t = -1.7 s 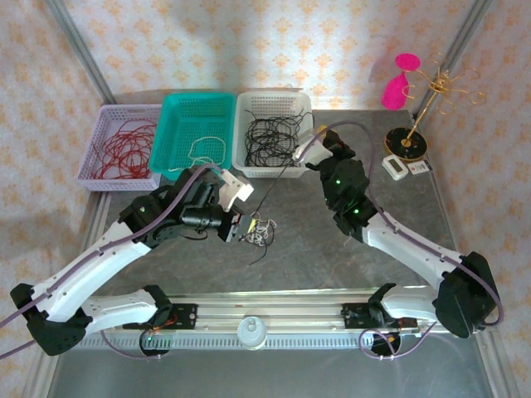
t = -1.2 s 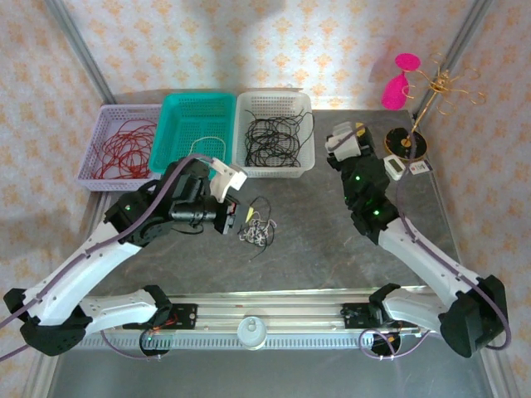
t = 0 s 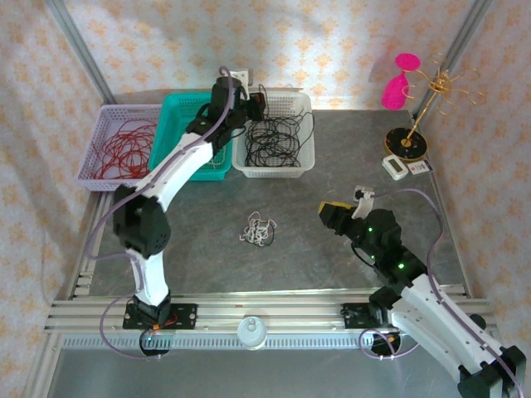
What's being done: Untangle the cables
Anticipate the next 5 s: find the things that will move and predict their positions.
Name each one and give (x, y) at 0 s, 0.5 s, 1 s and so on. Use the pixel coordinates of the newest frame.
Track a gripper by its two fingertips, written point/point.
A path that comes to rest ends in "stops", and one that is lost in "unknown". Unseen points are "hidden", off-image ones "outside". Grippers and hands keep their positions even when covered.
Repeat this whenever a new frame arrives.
black cable: (262, 114) (268, 132) (270, 138) stops
black cable: (262, 235) (262, 235) (262, 235) (262, 235) (262, 235) (263, 231) (264, 226) stops
white cable: (258, 226) (258, 226) (258, 226) (258, 226) (258, 226) (258, 221) (259, 212) (261, 207) (264, 185) stops
white cable: (259, 231) (259, 231) (259, 231) (259, 231) (259, 231) (257, 230) (253, 230) (257, 232) (269, 222) stops
white cable: (256, 234) (256, 234) (256, 234) (256, 234) (256, 234) (255, 233) (252, 232) (256, 233) (268, 225) stops
robot's left gripper: (261, 97)/(261, 97) (267, 130)/(273, 129) (244, 123)/(264, 121) (220, 206)/(236, 205) (218, 208)/(233, 207) (219, 206)/(235, 206) (252, 191)/(264, 200) (252, 205)/(261, 210) (246, 224)/(254, 227) (238, 181)/(249, 193) (252, 172)/(255, 173)
robot's right gripper: (322, 204)/(332, 204) (318, 212)/(328, 213) (299, 220)/(309, 220) (280, 229)/(292, 226) (269, 225)/(276, 221) (274, 215)/(274, 215) (264, 184)/(264, 183) (266, 181)/(267, 180) (272, 167)/(272, 166) (271, 163)/(271, 163) (270, 168)/(270, 168)

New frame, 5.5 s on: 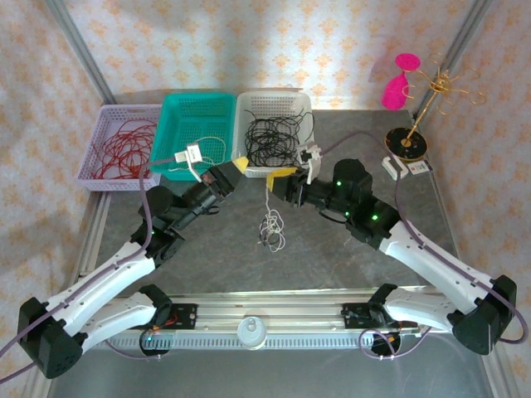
black cable: (267, 232) (260, 227) (254, 233) (249, 243) (245, 250) stops
white cable: (263, 191) (253, 171) (246, 171) (238, 175) (232, 183) (234, 191) (234, 184) (224, 165) (210, 133) (206, 141) (201, 147)
white cable: (273, 228) (266, 231) (262, 235) (259, 239) stops
white cable: (272, 233) (265, 231) (258, 236) (252, 244) (246, 250) stops
robot's left gripper: (246, 159)/(246, 159) (245, 142)/(245, 142) (240, 95)/(240, 95) (236, 99)/(236, 99) (223, 168)/(223, 168) (229, 175)/(229, 175) (228, 165)/(228, 165) (218, 138)/(218, 138) (191, 89)/(191, 89) (191, 93)/(191, 93) (193, 124)/(206, 122)
robot's right gripper: (268, 178)/(273, 174) (246, 197)/(256, 187) (247, 215)/(252, 212) (257, 217)/(258, 216) (261, 207)/(262, 207) (238, 208)/(247, 198) (231, 209)/(231, 209) (233, 210)/(234, 210) (243, 226)/(249, 223) (257, 224)/(265, 221) (274, 230)/(286, 227)

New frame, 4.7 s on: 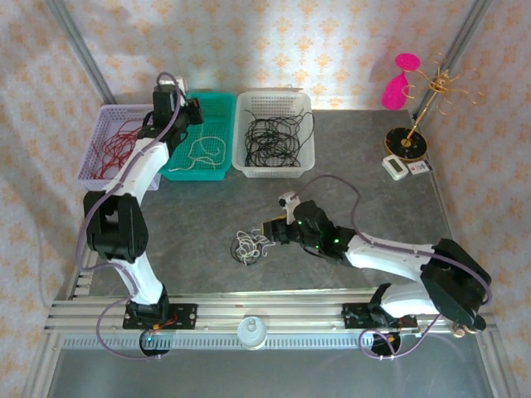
white cable: (256, 242) (256, 242) (256, 242) (256, 242) (256, 241) (254, 234) (251, 226) (249, 218) (245, 211) (247, 212) (248, 208)
robot's left gripper: (193, 104)/(193, 104) (187, 125)/(204, 121) (189, 173)/(207, 170) (191, 200)/(210, 196) (198, 203)/(216, 201) (228, 205)/(240, 215) (247, 200)/(249, 202) (246, 188)/(246, 188) (243, 178)/(243, 178) (246, 180)/(246, 180) (245, 170)/(245, 170)
robot's right gripper: (264, 225)/(273, 221) (276, 232)/(289, 229) (262, 229)/(273, 224) (251, 233)/(261, 230) (251, 223)/(251, 223) (248, 199)/(249, 199) (246, 201)/(246, 201) (268, 202)/(278, 196) (268, 237)/(275, 222) (256, 230)/(260, 210) (252, 236)/(252, 236)

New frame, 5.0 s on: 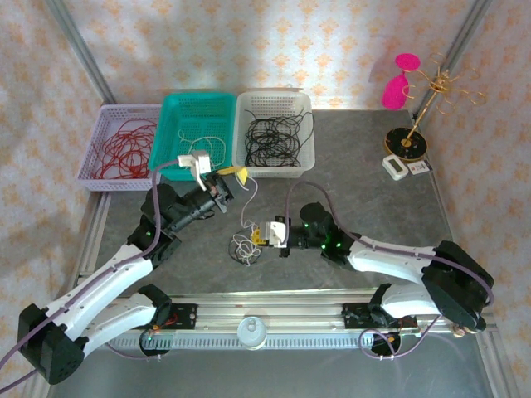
black cable: (245, 248) (245, 248) (245, 248) (245, 248) (245, 248) (245, 248) (245, 248) (245, 248) (245, 248) (246, 243) (251, 221)
white cable: (248, 208) (247, 194) (241, 176) (222, 146) (213, 137) (207, 146) (204, 150) stops
white cable: (246, 250) (246, 250) (246, 250) (246, 250) (246, 250) (246, 250) (246, 250) (247, 250) (247, 250) (250, 247) (256, 231)
robot's left gripper: (245, 169)/(245, 169) (237, 137)/(237, 137) (224, 107)/(224, 107) (196, 79)/(196, 79) (192, 89)/(192, 89) (174, 130)/(194, 120) (164, 152)/(186, 143) (200, 208)/(218, 204) (221, 233)/(238, 232) (232, 238)/(236, 239) (250, 217)/(250, 217)
robot's right gripper: (252, 237)/(252, 236) (256, 240)/(256, 239) (249, 238)/(251, 234) (257, 239)/(263, 234) (267, 240)/(275, 236) (252, 238)/(263, 233) (242, 235)/(247, 230) (246, 231)/(247, 231) (254, 218)/(254, 218) (259, 219)/(260, 218) (256, 220)/(269, 210)

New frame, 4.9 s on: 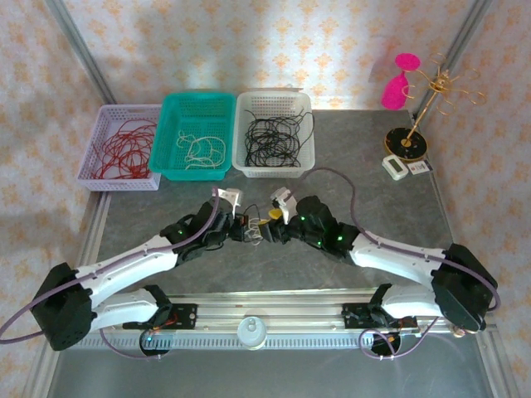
black cable: (251, 222) (253, 214) (256, 196) (252, 177) (255, 133) (264, 125) (270, 142) stops
white cable: (256, 231) (256, 230) (270, 259) (270, 259) (270, 259) (270, 259) (270, 259) (271, 255) (273, 246) (276, 231) (283, 204)
robot's left gripper: (247, 218)/(247, 218) (250, 211)/(250, 211) (243, 188)/(243, 188) (241, 167)/(241, 167) (245, 128)/(245, 128) (262, 100)/(262, 100) (265, 130)/(274, 128) (236, 137)/(253, 135) (218, 205)/(234, 205) (239, 216)/(252, 221) (252, 215)/(264, 226)
robot's right gripper: (259, 223)/(270, 214) (257, 212)/(270, 205) (272, 225)/(284, 222) (278, 208)/(289, 201) (280, 197)/(291, 195) (302, 216)/(313, 216) (301, 231)/(313, 231) (284, 245)/(293, 243) (280, 263)/(286, 261) (279, 230)/(280, 230) (287, 207)/(288, 207)

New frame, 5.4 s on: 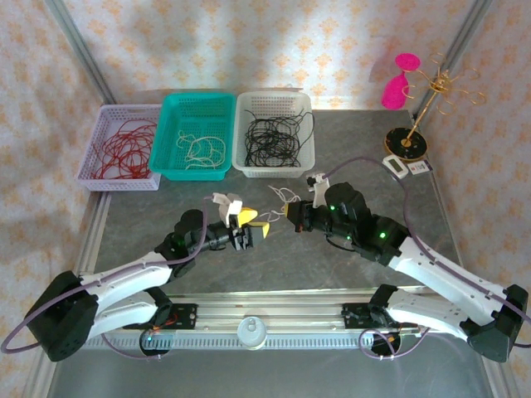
white cable: (281, 203) (278, 203) (285, 189) (293, 175) (291, 184) (236, 185) (274, 205) (215, 187) (240, 197) (248, 193) (246, 189)
robot's left gripper: (257, 213)/(268, 224) (267, 203)/(279, 221) (275, 204)/(275, 204) (241, 196)/(241, 196) (220, 185)/(220, 185) (226, 165)/(226, 165) (235, 166)/(235, 166) (237, 151)/(237, 151) (232, 142)/(232, 142) (234, 141)/(234, 141) (234, 135)/(234, 135)
robot's right gripper: (286, 207)/(286, 207) (284, 206)/(284, 206) (286, 197)/(286, 197) (326, 167)/(326, 167) (344, 181)/(345, 181) (298, 219)/(310, 213) (251, 218)/(257, 199) (236, 206)/(236, 205) (236, 206)/(240, 199) (250, 204)/(254, 201) (261, 215)/(271, 208)

